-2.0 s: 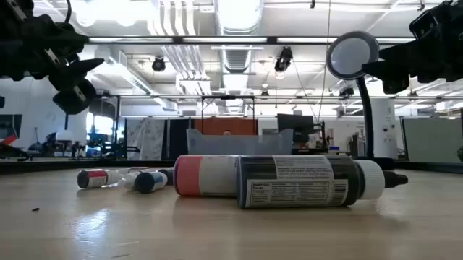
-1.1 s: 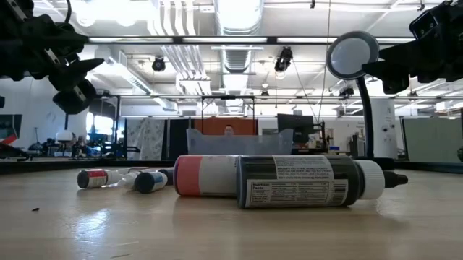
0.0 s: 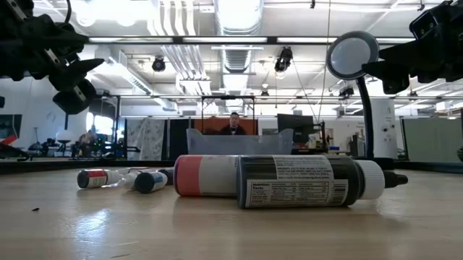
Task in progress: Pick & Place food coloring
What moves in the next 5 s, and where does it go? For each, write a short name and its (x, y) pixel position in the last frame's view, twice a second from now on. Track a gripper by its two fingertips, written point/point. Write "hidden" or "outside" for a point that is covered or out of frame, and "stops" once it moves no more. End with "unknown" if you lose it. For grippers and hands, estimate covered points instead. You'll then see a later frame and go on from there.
robot's left gripper: (99, 59)/(90, 42) (99, 59)/(90, 42) (107, 59)/(99, 43) (122, 60)/(120, 46) (122, 67)/(121, 53) (122, 62)/(121, 48) (122, 63)/(121, 49) (121, 81)/(122, 67) (120, 89)/(119, 76) (120, 92)/(119, 79) (120, 93)/(119, 80)
robot's right gripper: (377, 56)/(362, 68) (377, 56)/(362, 68) (377, 56)/(362, 68) (366, 62)/(357, 70) (366, 41)/(357, 53) (363, 29)/(361, 51) (346, 66)/(349, 91) (358, 113)/(386, 133) (330, 163)/(365, 176) (317, 168)/(341, 173) (315, 165)/(346, 171)

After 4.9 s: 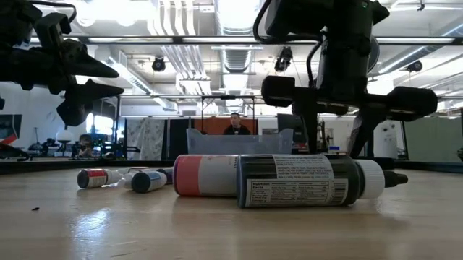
pink food coloring bottle: (240, 176) (240, 176) (240, 176) (240, 176) (237, 176) (219, 177) (212, 178) stops
robot's left gripper: (120, 93)/(119, 80) (120, 93)/(120, 81) (121, 97)/(121, 84) (121, 99)/(121, 86) (121, 99)/(121, 86) (122, 97)/(122, 83) (121, 96)/(123, 82) (120, 100)/(121, 86) (120, 104)/(122, 90) stops
robot's right gripper: (313, 165)/(345, 170) (313, 169)/(337, 173) (320, 179)/(340, 181) (326, 179)/(336, 181) (322, 179)/(329, 180) (231, 104)/(236, 109) (233, 103)/(242, 108) (293, 116)/(310, 121) (300, 167)/(329, 168) (292, 173)/(315, 173) (293, 181)/(312, 181)

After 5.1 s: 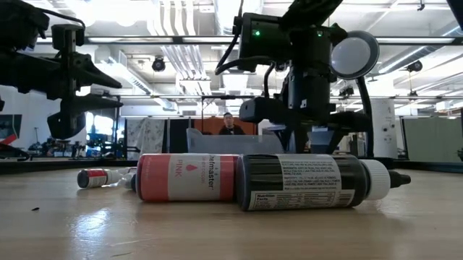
black food coloring bottle: (320, 182) (320, 182) (320, 182) (320, 182) (320, 182) (320, 182) (320, 182) (318, 181) (334, 162) (395, 83) (347, 9)
robot's left gripper: (120, 105)/(122, 91) (120, 105)/(122, 91) (121, 105)/(123, 91) (117, 108)/(118, 93) (113, 119)/(115, 104) (113, 119)/(114, 104) (112, 120)/(113, 105) stops
robot's right gripper: (295, 181)/(311, 181) (297, 168)/(301, 168) (251, 106)/(259, 110) (244, 91)/(262, 103) (284, 77)/(312, 96) (399, 104)/(362, 123) (372, 175)/(346, 174) (378, 194)/(355, 188) (383, 195)/(368, 193) outside outside

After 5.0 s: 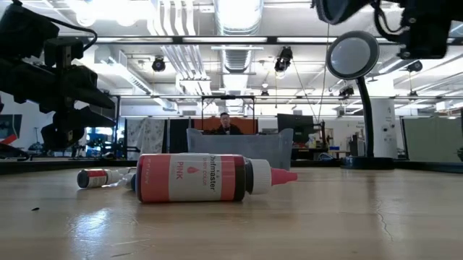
black food coloring bottle: (344, 4) hidden hidden hidden hidden hidden (462, 167) hidden hidden hidden hidden
robot's left gripper: (114, 121)/(116, 107) (115, 121)/(116, 107) (114, 122)/(116, 108) (115, 122)/(116, 109) (114, 122)/(116, 108) (114, 123)/(116, 109) (115, 123)/(118, 109) (118, 125)/(121, 111) (119, 129)/(123, 116) stops
robot's right gripper: outside outside outside outside outside outside outside (450, 183)/outside outside outside outside

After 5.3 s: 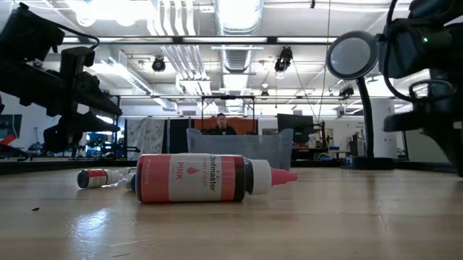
black food coloring bottle: hidden (386, 128) (338, 119) (332, 136) (333, 144) stops
robot's right gripper: outside (340, 98)/(349, 100) (319, 95)/(329, 96) (323, 125)/(333, 126) (320, 126)/(333, 128) (320, 130)/(333, 131) (311, 126)/(335, 126) (330, 106)/(363, 109) (318, 111)/(351, 116) (319, 127)/(346, 128) (319, 125)/(338, 126)

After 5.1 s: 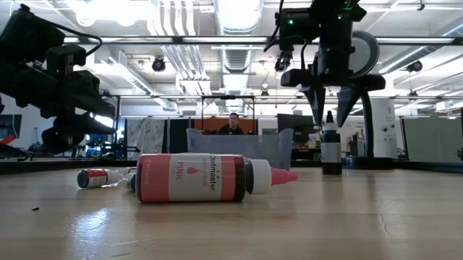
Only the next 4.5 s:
black food coloring bottle: (331, 144) (331, 144) (333, 144) (305, 123) (277, 101) (263, 110) (258, 138) (263, 139) (268, 141) (271, 142)
robot's right gripper: (319, 126)/(338, 127) (318, 127)/(337, 128) (327, 128)/(340, 128) (327, 121)/(336, 122) (278, 62)/(285, 65) (257, 103)/(263, 104) (256, 122)/(262, 122) (264, 126)/(272, 125) (263, 116)/(276, 114) (258, 70)/(263, 78)

